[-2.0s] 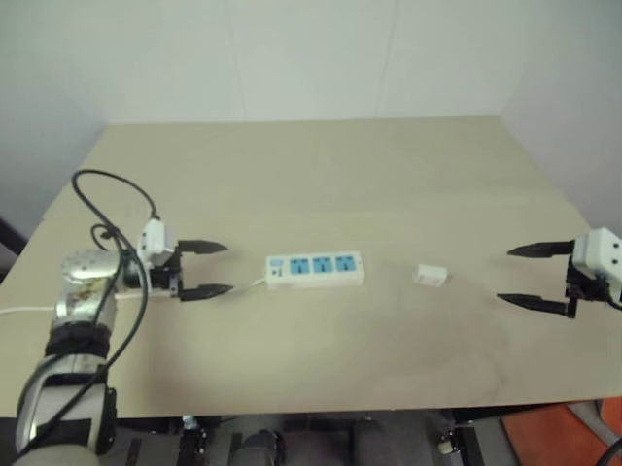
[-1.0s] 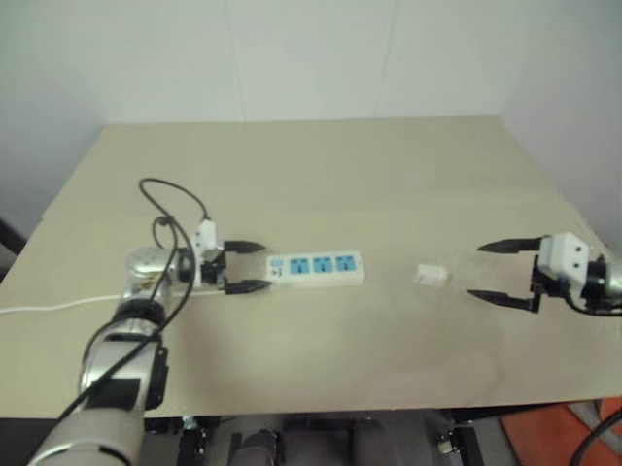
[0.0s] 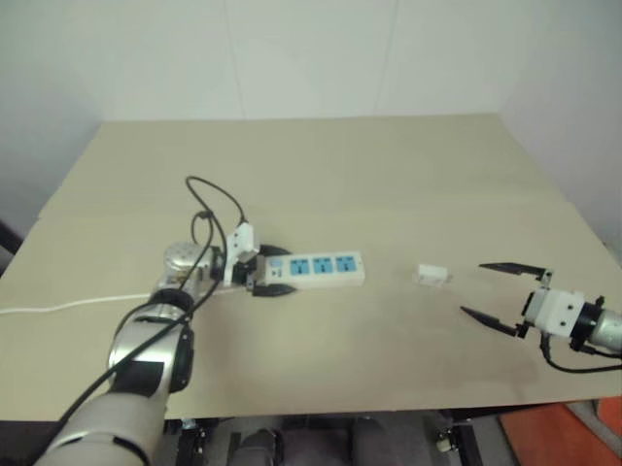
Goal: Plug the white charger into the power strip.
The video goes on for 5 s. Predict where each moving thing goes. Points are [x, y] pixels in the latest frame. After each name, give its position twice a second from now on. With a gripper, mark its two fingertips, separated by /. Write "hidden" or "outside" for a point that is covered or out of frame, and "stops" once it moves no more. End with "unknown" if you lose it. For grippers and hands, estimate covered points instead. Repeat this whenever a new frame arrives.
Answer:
white power strip with blue sockets: [315, 270] [308, 272] [309, 273] [312, 274] [314, 275] [311, 274] [311, 274] [311, 274] [311, 274] [317, 281] [324, 291]
white charger: [431, 276] [423, 274] [425, 274] [431, 275] [435, 276] [430, 274] [429, 274] [429, 274] [428, 269] [384, 228] [340, 232]
left gripper: [293, 253]/[297, 289] [280, 258]/[289, 294] [279, 259]/[288, 295] [281, 260]/[290, 294] [284, 260]/[292, 293] [281, 259]/[289, 292] [281, 259]/[289, 292] [281, 259]/[289, 292] [280, 259]/[289, 291] [287, 264]/[294, 298] [294, 270]/[298, 305]
right gripper: [478, 265]/[460, 307] [478, 256]/[460, 298] [459, 249]/[444, 284] [426, 242]/[418, 265] [398, 245]/[395, 257] [399, 247]/[399, 274] [398, 258]/[398, 287] [405, 262]/[404, 288] [406, 266]/[406, 278] [367, 215]/[362, 224] [329, 214]/[324, 224]

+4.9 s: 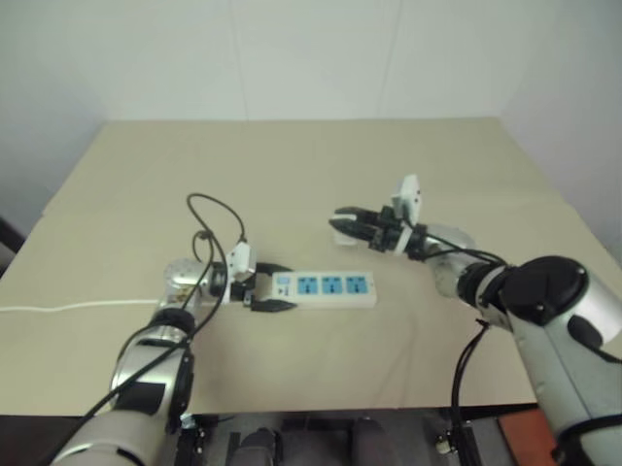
white power strip with blue sockets: [324, 290] [327, 292] [336, 295] [338, 296] [338, 296] [338, 296] [338, 297] [336, 299] stops
white charger: [345, 229] [320, 245] [319, 258] [320, 263] [321, 266] [322, 268] [320, 272] [321, 276] stops
left gripper: [294, 270]/[297, 305] [296, 272]/[300, 308] [305, 273]/[309, 309] [308, 275]/[311, 309] [308, 275]/[311, 309] [308, 275]/[311, 309] [307, 275]/[310, 310] [307, 278]/[310, 312] stops
right gripper: [334, 211]/[328, 221] [308, 226]/[304, 234] [307, 239]/[304, 249] [308, 245]/[306, 256] [309, 248]/[307, 259] [310, 249]/[308, 261] [309, 255]/[306, 267] [311, 260]/[307, 273] [310, 261]/[305, 274] [309, 262]/[305, 274] [318, 261]/[311, 288]

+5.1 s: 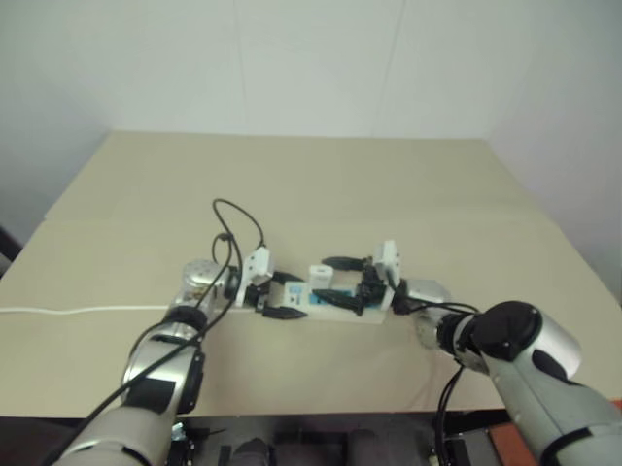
left gripper: [305, 281]/[308, 315] [303, 277]/[306, 312] [302, 277]/[305, 312] [302, 277]/[305, 312] [303, 277]/[306, 312] [300, 277]/[303, 312] [299, 277]/[303, 312] [301, 278]/[304, 312] [304, 277]/[304, 316] [265, 256]/[264, 298] [244, 268]/[242, 310]
right gripper: [321, 261]/[312, 291] [335, 248]/[331, 278] [323, 246]/[320, 277] [313, 256]/[310, 282] [314, 261]/[310, 279] [311, 265]/[306, 282] [311, 265]/[305, 282] [311, 264]/[306, 298] [326, 264]/[323, 301] [396, 253]/[394, 290] [427, 261]/[427, 299]

